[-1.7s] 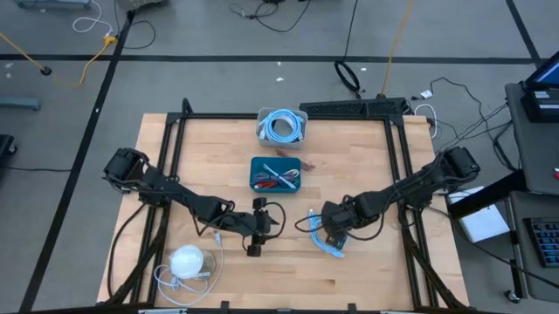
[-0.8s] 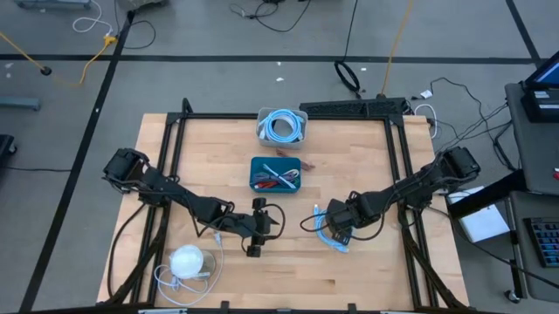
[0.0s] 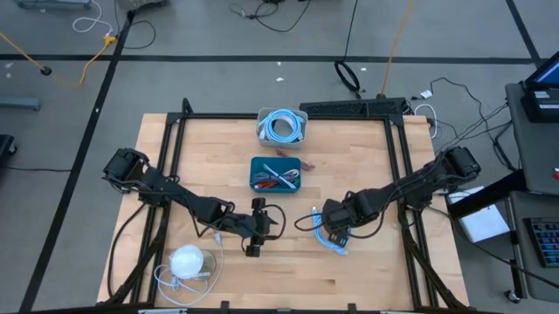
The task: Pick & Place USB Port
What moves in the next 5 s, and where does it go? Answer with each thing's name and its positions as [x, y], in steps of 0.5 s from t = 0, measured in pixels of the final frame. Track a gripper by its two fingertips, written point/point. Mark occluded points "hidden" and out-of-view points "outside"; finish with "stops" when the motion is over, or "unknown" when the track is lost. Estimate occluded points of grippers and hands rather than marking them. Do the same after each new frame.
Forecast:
coiled light blue cable: [331, 231] [333, 231] [334, 230] [333, 230] [329, 212] [314, 167] [297, 134] [288, 142] [280, 163] [280, 172] [281, 178]
robot's left gripper: [278, 225]/[277, 236] [278, 225]/[277, 236] [278, 225]/[277, 236] [278, 225]/[277, 236] [278, 224]/[277, 236] [276, 220]/[275, 231] [272, 212]/[273, 223] [246, 167]/[254, 174] [240, 180]/[241, 185] [259, 163]/[263, 180] [267, 170]/[269, 185]
robot's right gripper: [337, 228]/[342, 216] [337, 219]/[343, 206] [339, 223]/[345, 212] [339, 218]/[340, 216] [334, 207]/[335, 206] [322, 152]/[323, 150] [312, 117]/[312, 116] [293, 127]/[293, 126] [289, 150]/[289, 149] [288, 163]/[288, 162] [293, 161]/[294, 160]

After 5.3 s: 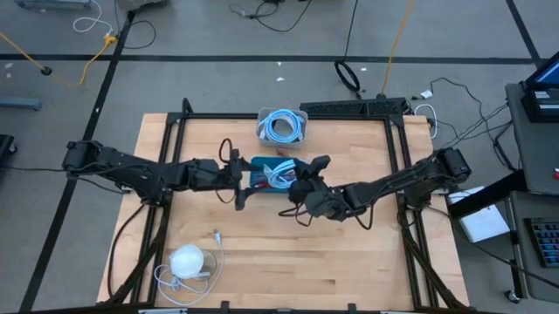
coiled light blue cable: [281, 174] [279, 172] [272, 172] [274, 163] [279, 141] [284, 120] [291, 120] [289, 120] [288, 120] [283, 121] [281, 123]
robot's left gripper: [264, 169]/[267, 187] [265, 166]/[268, 182] [265, 164]/[268, 177] [266, 166]/[267, 168] [263, 138]/[263, 140] [270, 120]/[270, 121] [281, 116]/[282, 117] [279, 120]/[280, 121] [275, 118]/[276, 118] [270, 119]/[271, 120] [268, 122]/[269, 123]
robot's right gripper: [294, 160]/[294, 159] [289, 158]/[290, 157] [281, 158]/[281, 157] [278, 162]/[280, 156] [285, 200]/[289, 194] [295, 211]/[299, 206] [301, 212]/[304, 207] stops

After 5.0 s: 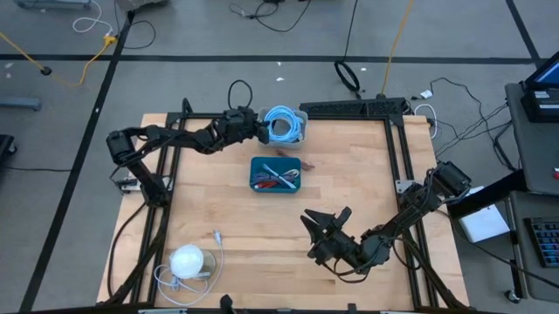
reddish bundled cable: [295, 160] [295, 160] [295, 160] [295, 160] [295, 160] [295, 160] [295, 160] [295, 160] [295, 159] [297, 155] [300, 146]
robot's left gripper: [268, 122]/[269, 122] [271, 125]/[272, 126] [271, 126]/[274, 128] [265, 117]/[275, 123] [256, 135]/[262, 147] [251, 182]/[254, 196] [244, 188]/[249, 200] stops
robot's right gripper: [301, 215]/[305, 210] [300, 215]/[304, 210] [300, 215]/[304, 210] [300, 215]/[304, 209] [317, 164]/[324, 160] [297, 131]/[301, 125] [316, 169]/[317, 163] [305, 171]/[306, 165] [305, 168]/[307, 162] [309, 164]/[309, 164] [310, 151]/[310, 150]

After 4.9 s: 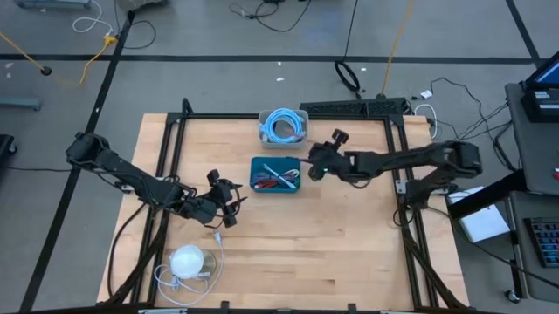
reddish bundled cable: [304, 140] [283, 174] [272, 175] [270, 177] [270, 179] [273, 178] [274, 178] [276, 179] [279, 180] [284, 183] [285, 184]
robot's left gripper: [243, 186]/[247, 197] [243, 186]/[247, 197] [241, 184]/[246, 195] [243, 184]/[247, 195] [244, 177]/[250, 188] [231, 160]/[232, 160] [237, 164]/[237, 164] [250, 169]/[250, 169] [258, 171]/[258, 171] [257, 168]/[257, 168] [253, 161]/[253, 161]
robot's right gripper: [317, 145]/[317, 145] [301, 173]/[301, 173] [289, 177]/[289, 177] [285, 180]/[286, 177] [284, 169]/[288, 159] [303, 173]/[303, 173] [320, 174]/[320, 174] [318, 175]/[318, 175] [316, 175]/[316, 175] stops

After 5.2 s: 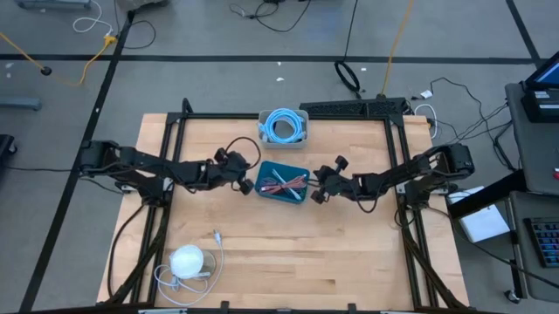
robot's left gripper: [251, 165]/[251, 165] [259, 175]/[259, 175] [259, 180]/[259, 180] [259, 181]/[259, 181] [260, 181]/[260, 181] [251, 173]/[251, 173] [245, 168]/[245, 168] [243, 169]/[243, 169] [243, 169]/[243, 169] [243, 185]/[243, 185] [246, 192]/[246, 192]
robot's right gripper: [314, 171]/[314, 171] [310, 172]/[310, 172] [310, 171]/[310, 171] [309, 170]/[309, 170] [305, 171]/[305, 171] [314, 169]/[314, 169] [316, 190]/[316, 190] [313, 189]/[313, 189] [302, 192]/[302, 192] [301, 191]/[301, 191] [303, 188]/[303, 188]

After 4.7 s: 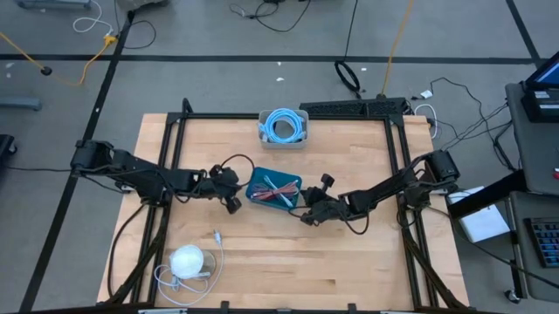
robot's left gripper: [242, 188]/[242, 188] [247, 196]/[247, 196] [250, 201]/[250, 201] [252, 201]/[252, 201] [247, 201]/[247, 201] [245, 184]/[245, 184] [222, 176]/[222, 176] [217, 179]/[217, 179] stops
robot's right gripper: [301, 191]/[301, 191] [303, 187]/[303, 187] [303, 184]/[303, 184] [303, 181]/[303, 181] [305, 179]/[305, 179] [309, 169]/[309, 169] [343, 176]/[343, 176] [342, 184]/[342, 184] [343, 188]/[343, 188] stops

